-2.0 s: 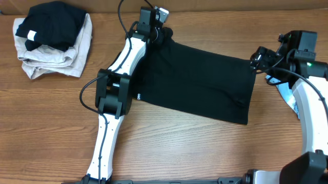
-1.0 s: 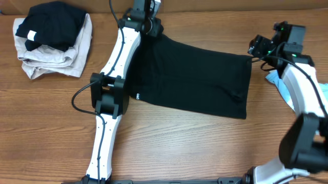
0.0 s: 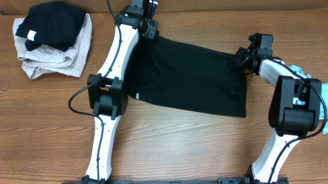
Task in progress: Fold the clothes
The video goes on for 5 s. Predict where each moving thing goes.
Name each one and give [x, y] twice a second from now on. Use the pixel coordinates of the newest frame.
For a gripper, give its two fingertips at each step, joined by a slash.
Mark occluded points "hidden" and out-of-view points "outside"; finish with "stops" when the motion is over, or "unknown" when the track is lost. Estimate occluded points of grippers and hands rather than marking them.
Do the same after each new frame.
black garment: [184, 76] [180, 82] [175, 89] [168, 91] [164, 89] [173, 90] [186, 88] [176, 87] [173, 87] stops
robot's left gripper: [147, 28]/[147, 28] [139, 38]/[139, 38] [124, 59]/[124, 59] [106, 73]/[129, 78] [98, 37]/[125, 40] [80, 18]/[112, 18] [79, 18]/[111, 18] [79, 18]/[111, 19] [95, 34]/[123, 37] [116, 66]/[137, 71] [125, 82]/[141, 88]
robot's right gripper: [240, 57]/[240, 57] [251, 64]/[251, 64] [244, 85]/[248, 88] [235, 89]/[247, 97] [231, 99]/[232, 100] [254, 96]/[254, 96] [245, 77]/[245, 78] [185, 74]/[188, 75] [184, 65]/[206, 70] [201, 66]/[224, 72] [203, 66]/[225, 72]

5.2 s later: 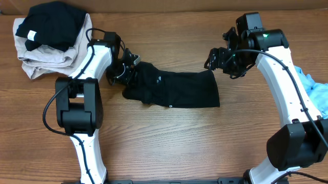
black garment: [171, 87] [165, 85] [160, 81] [168, 81] [179, 85] [180, 85] [180, 85] [180, 85] [179, 85] [179, 85] [175, 83]
robot's left gripper: [129, 83]/[137, 86] [132, 78]/[132, 78] [133, 59]/[133, 59] [172, 64]/[172, 64] [195, 80]/[195, 81] [200, 82]/[219, 94] [194, 54]/[215, 69] [186, 70]/[203, 86] [188, 86]/[204, 102] [187, 87]/[198, 96] [189, 88]/[189, 88]
robot's right gripper: [206, 67]/[223, 72] [199, 88]/[199, 88] [192, 95]/[192, 95] [189, 94]/[189, 94] [252, 40]/[252, 40] [266, 45]/[267, 47] [269, 47]/[273, 56] [273, 50]/[285, 69] [273, 52]/[285, 71] [271, 55]/[283, 74] [270, 56]/[283, 75]

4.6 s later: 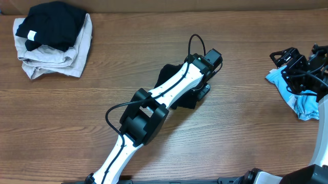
black garment: [179, 85] [174, 82] [149, 57] [79, 30] [36, 22] [23, 21] [41, 21] [58, 21] [61, 21] [61, 24] [61, 25]
robot's left gripper: [187, 86]/[198, 95] [188, 87]/[188, 87] [157, 56]/[158, 57] [81, 4]/[82, 4] outside [26, 4]/[27, 4] [66, 12]/[71, 14] [63, 4]/[89, 12] outside [49, 31]/[72, 27] [48, 31]/[70, 26]
robot's right gripper: [271, 55]/[283, 74] [270, 56]/[283, 75] [270, 56]/[282, 75] [269, 58]/[281, 77] [268, 60]/[280, 79] [268, 60]/[280, 79] [262, 60]/[275, 78] [262, 60]/[275, 78] stops

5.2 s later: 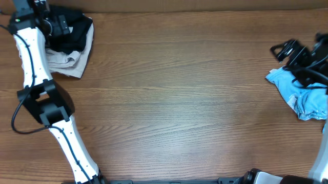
robot's left gripper: [42, 32]/[65, 26] outside outside outside outside outside outside outside outside [41, 45]/[82, 45] [57, 107]/[93, 105]
robot's right gripper: [272, 48]/[289, 65] [308, 32]/outside [303, 82]/outside [294, 71]/outside [247, 80]/[279, 75] [230, 104]/[256, 99] [229, 106]/[254, 102] stops

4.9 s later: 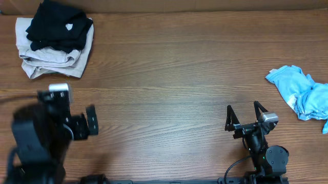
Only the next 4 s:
robot's left gripper: [58, 109]/[93, 107] [72, 100]/[105, 102] [81, 103]/[111, 104] [87, 108]/[114, 108] stops

